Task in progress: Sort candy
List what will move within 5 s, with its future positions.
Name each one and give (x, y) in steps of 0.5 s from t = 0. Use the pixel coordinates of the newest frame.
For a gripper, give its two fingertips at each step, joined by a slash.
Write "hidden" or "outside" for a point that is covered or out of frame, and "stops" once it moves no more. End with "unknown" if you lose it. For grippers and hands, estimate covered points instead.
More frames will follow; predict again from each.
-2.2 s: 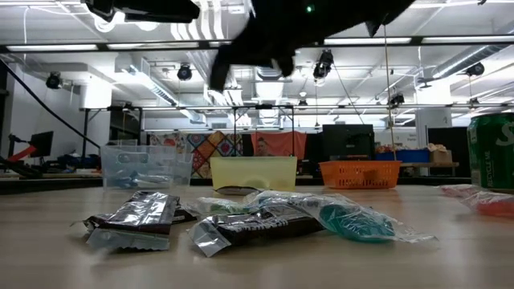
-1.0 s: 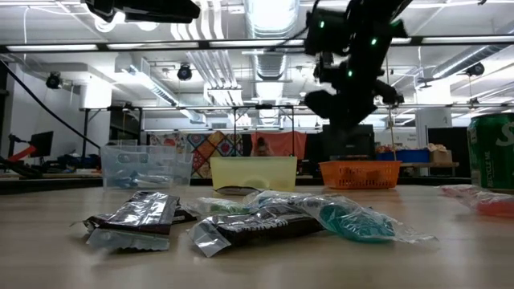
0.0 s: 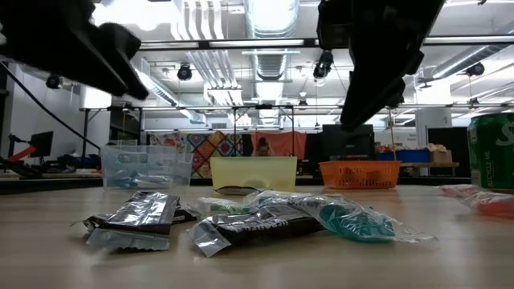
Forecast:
silver and teal wrapped candy bar: (239, 191) (239, 191) (239, 191) (242, 191) (241, 178) (211, 144) (168, 133) (157, 161) (156, 176) stops
robot's left gripper: (145, 93)/(127, 91) (218, 130)/(215, 138) (232, 181)/(230, 191) (233, 194)/(231, 201) (233, 194)/(233, 194) (208, 124)/(208, 124) (160, 127)/(160, 127) (160, 150)/(160, 150) (156, 144)/(159, 145) (161, 111)/(162, 108) (135, 90)/(129, 84)
robot's right gripper: (346, 125)/(346, 132) (331, 127)/(333, 131) (327, 125)/(329, 129) (321, 121)/(323, 126) (321, 122)/(323, 126) (316, 118)/(318, 123) (312, 115)/(314, 120) (309, 112)/(311, 118) (308, 112)/(310, 117) (299, 106)/(302, 112) (305, 95)/(307, 106)

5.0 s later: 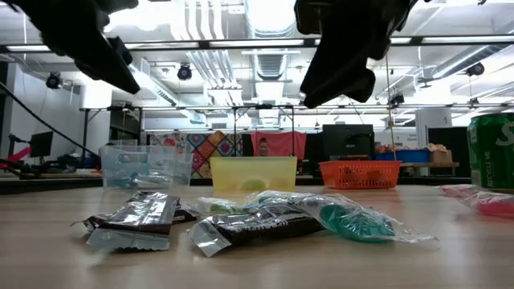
teal candy in clear wrapper: (275, 200) (275, 200) (275, 200) (276, 198) (277, 196) (274, 178) (271, 159) (268, 141) (255, 183) stops
robot's left gripper: (135, 90)/(129, 84) (142, 115)/(133, 111) (148, 114)/(140, 110) (151, 113)/(143, 108) (152, 112)/(145, 108) (151, 111)/(143, 107) (95, 100)/(85, 93) outside outside outside outside
robot's right gripper: (305, 95)/(307, 106) (325, 86)/(322, 97) (304, 122)/(303, 131) (282, 195)/(288, 193) (280, 196)/(281, 195) (256, 124)/(256, 124) (265, 102)/(265, 102) (268, 137)/(269, 137) (264, 136)/(271, 137) stops

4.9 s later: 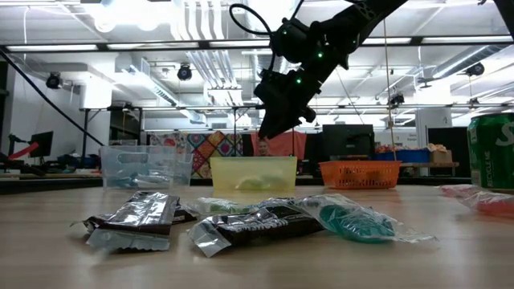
small brown wrapped chocolate: hidden hidden (67, 15) (136, 27) (171, 44) (183, 58) (177, 72) (183, 69) (190, 64) (234, 83) (306, 114)
robot's left gripper: outside outside (48, 36)/(48, 36) (137, 12)/(137, 12) (175, 49)/(175, 49) (186, 51)/(186, 51) (176, 65)/(176, 65) (183, 60)/(183, 60) (190, 50)/(190, 50) (179, 46)/(185, 44) (157, 21)/(162, 17)
robot's right gripper: (261, 135)/(268, 136) (260, 120)/(266, 121) (255, 114)/(260, 116) (218, 73)/(223, 82) (208, 80)/(220, 97) (189, 75)/(205, 92) (187, 75)/(204, 91) (179, 57)/(196, 76) (184, 63)/(193, 73) (202, 83)/(203, 84) (322, 123)/(323, 123)

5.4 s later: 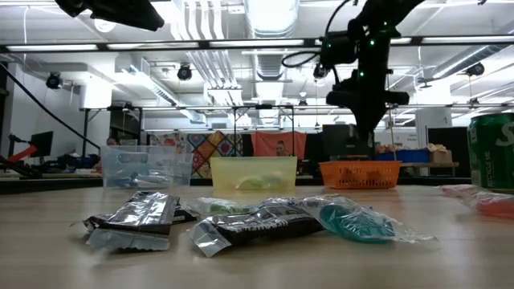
red candy in clear wrapper: (460, 191) (460, 191) (460, 191) (460, 191) (460, 191) (465, 189) (432, 189) (392, 191) (388, 191) (386, 190) (384, 189)
robot's left gripper: (156, 27)/(161, 25) (156, 30)/(160, 27) (147, 59)/(147, 57) (139, 52)/(133, 52) (138, 38)/(133, 32) (139, 42)/(134, 35) (140, 43)/(134, 37) (146, 47)/(140, 40) (157, 55)/(154, 49) (162, 58)/(160, 54) (160, 61)/(158, 55)
robot's right gripper: (365, 138)/(365, 138) (366, 154)/(374, 151) (342, 125)/(350, 126) (412, 141)/(417, 138) (463, 179)/(458, 170) (457, 193)/(450, 185) (450, 192)/(449, 192) (328, 154)/(328, 154) (367, 156)/(370, 156) (386, 194)/(397, 188) (364, 183)/(364, 183)

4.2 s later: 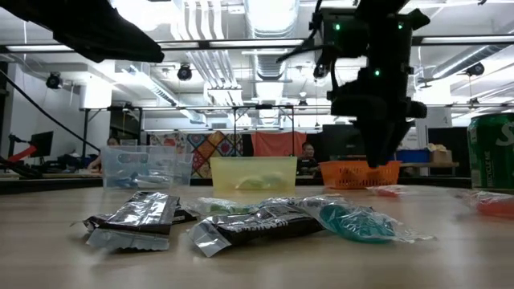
brown Hershey's chocolate bar: (138, 219) (138, 219) (138, 219) (138, 219) (138, 219) (138, 219) (138, 219) (153, 212) (171, 197) (172, 179) (186, 101)
brown Hershey's chocolate bar: (138, 220) (138, 220) (138, 220) (138, 220) (138, 220) (138, 220) (138, 220) (141, 219) (151, 217) stops
robot's left gripper: (161, 57)/(159, 52) (162, 58)/(160, 54) (147, 72)/(144, 64) (120, 87)/(110, 75) (133, 80)/(127, 69) (143, 88)/(129, 68) (153, 155)/(126, 146) (157, 210)/(138, 211) (158, 214)/(147, 216) (151, 194)/(148, 194) (174, 115)/(173, 113)
robot's right gripper: (375, 167)/(383, 165) (382, 200)/(390, 195) (310, 145)/(310, 145) (261, 110)/(262, 111) (257, 107)/(267, 111) (259, 67)/(265, 77) (274, 37)/(280, 52) (279, 33)/(285, 50) (280, 41)/(287, 55) (259, 84)/(270, 92) (213, 72)/(219, 87)

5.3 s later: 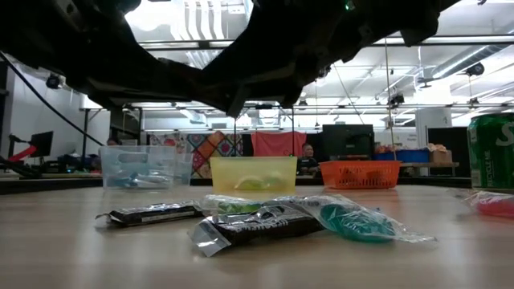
brown Hershey's chocolate bar: (201, 88) (204, 91) (287, 113) (356, 133) hidden hidden hidden hidden hidden hidden hidden
brown Hershey's chocolate bar: (153, 214) (153, 214) (153, 214) (153, 214) (153, 214) (156, 214) (156, 213) (137, 212) (117, 210) (111, 208) (108, 207)
robot's left gripper: (189, 94)/(189, 92) (190, 93)/(189, 91) (173, 84)/(171, 79) (168, 80)/(166, 75) (160, 96)/(156, 89) (157, 149)/(140, 144) (156, 207)/(149, 219) (116, 200)/(104, 211) (108, 182)/(97, 187) (106, 219)/(104, 228) (101, 206)/(101, 208)
robot's right gripper: (197, 84)/(204, 96) (205, 100)/(206, 100) (270, 119)/(271, 119) (371, 132)/(371, 131) (364, 138)/(373, 135) (334, 124)/(344, 123) (325, 103)/(335, 106) (311, 66)/(322, 73) (310, 76)/(322, 83) (304, 101)/(316, 105) (284, 105)/(295, 110)

